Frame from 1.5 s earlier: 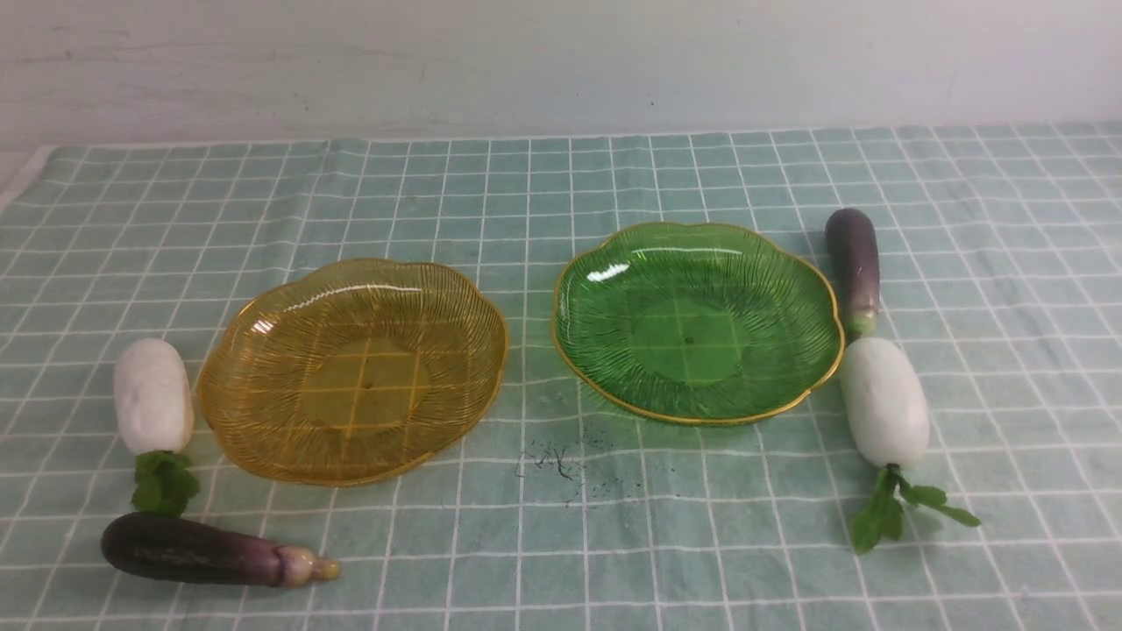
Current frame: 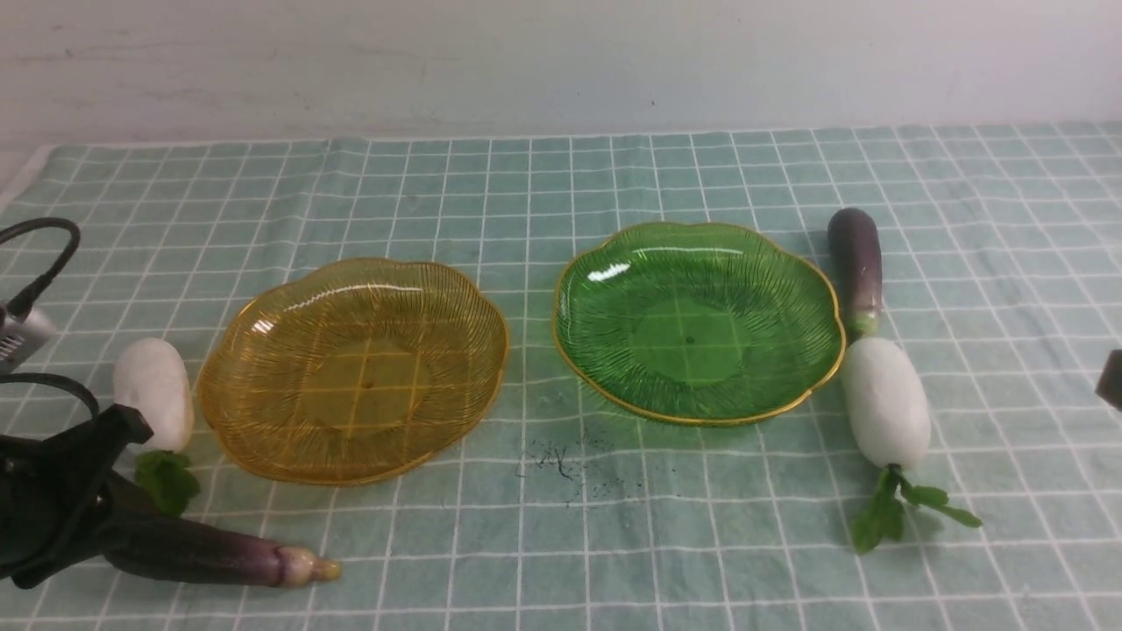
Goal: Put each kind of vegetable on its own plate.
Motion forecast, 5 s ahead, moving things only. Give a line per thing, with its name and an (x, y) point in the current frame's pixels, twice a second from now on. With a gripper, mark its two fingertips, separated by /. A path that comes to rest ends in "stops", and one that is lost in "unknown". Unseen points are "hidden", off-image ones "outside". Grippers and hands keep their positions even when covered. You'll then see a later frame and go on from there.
dark eggplant with pale pink stem: (214, 552) (215, 552) (210, 570) (199, 504) (248, 347) (324, 361) (380, 366) (375, 367) (320, 387) (313, 391) (311, 393)
purple eggplant with green stem: (856, 270) (856, 270) (856, 270) (856, 270) (856, 270) (858, 270) (877, 179) (736, 184) (482, 292) (389, 353) (387, 353)
robot's left gripper: (133, 529)/(150, 515) (125, 578)/(189, 508) (146, 571)/(197, 513) (157, 570)/(208, 534) (208, 242)/(254, 222) (288, 334)/(337, 313) (243, 258)/(273, 247) (34, 272)/(34, 272) (39, 343)/(39, 343) (33, 348)/(47, 343) (97, 392)/(161, 355)
robot's right gripper: outside (1081, 371)/(1081, 371) (1071, 377)/(1071, 377) (1081, 289)/(1081, 289) (973, 178)/(990, 181) (846, 266)/(902, 278) (879, 202)/(915, 208) (558, 179)/(593, 186) (417, 302)/(455, 304) (422, 291)/(482, 290) (728, 146)/(729, 146)

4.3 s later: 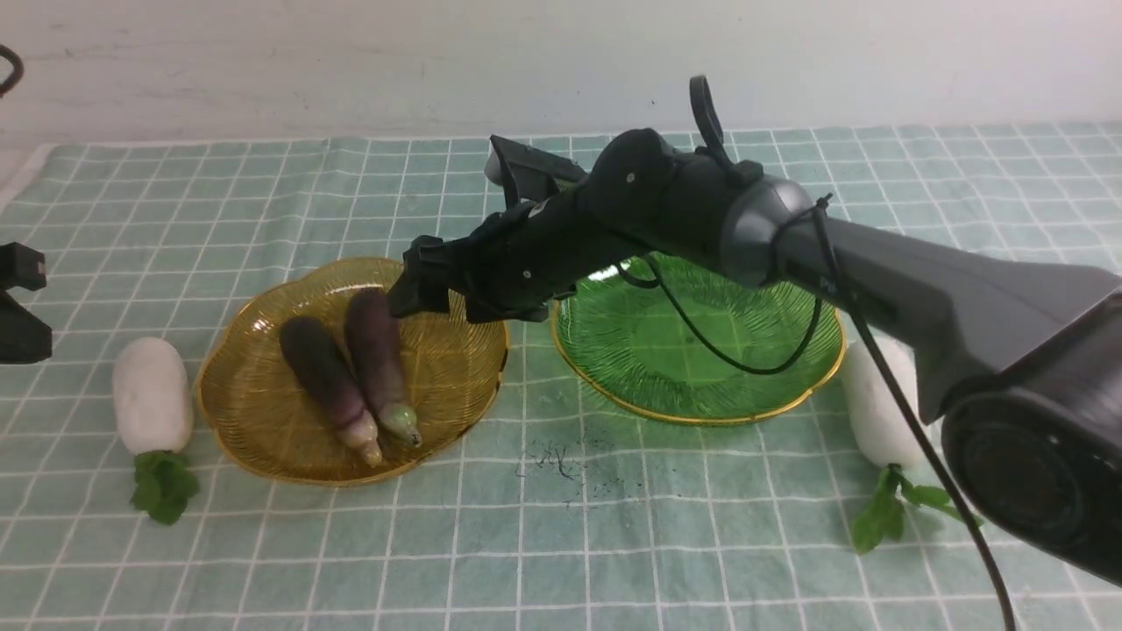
white radish with bunched leaves: (156, 424) (156, 424) (157, 422) (168, 360) (286, 149) (624, 262) (649, 308) (649, 321) stops
white radish with spread leaves: (892, 435) (892, 435) (892, 435) (892, 435) (892, 435) (894, 435) (901, 435) (860, 302) (801, 280) (740, 330) (740, 330)
robot's left gripper: (39, 344)/(39, 344) (53, 381)/(113, 352) (98, 395)/(162, 360) (91, 325)/(147, 301) (430, 63)/(487, 48) (642, 260)/(696, 264) (609, 263)/(673, 262) (547, 144)/(549, 144) (416, 131)/(416, 131) (270, 257)/(270, 257) (125, 322)/(125, 322)
robot's right gripper: (397, 303)/(463, 308) (620, 138)/(633, 138) (847, 126)/(847, 126) (932, 85)/(932, 84) (1042, 245)/(1058, 245) (895, 398)/(974, 405) (882, 417)/(940, 417) (830, 244)/(887, 256) (741, 260)/(794, 273) (787, 144)/(834, 153) outside

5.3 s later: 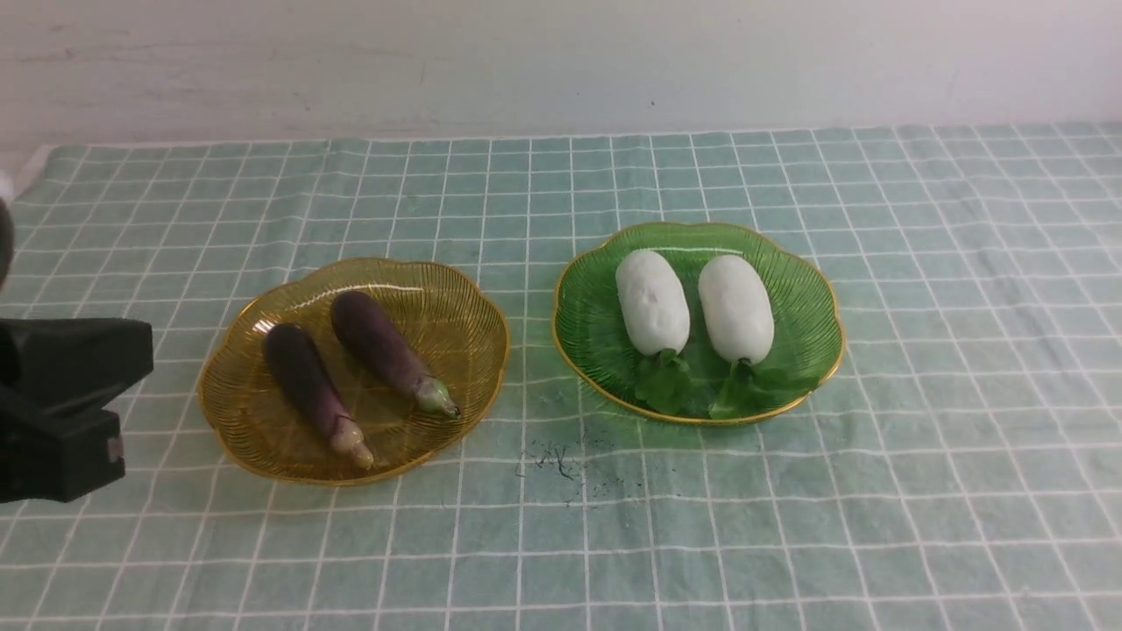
robot's left gripper: (147, 345)/(147, 345) (135, 333)/(135, 333) (47, 438)/(47, 438) (43, 455)/(43, 455) (42, 588)/(42, 588) outside stops

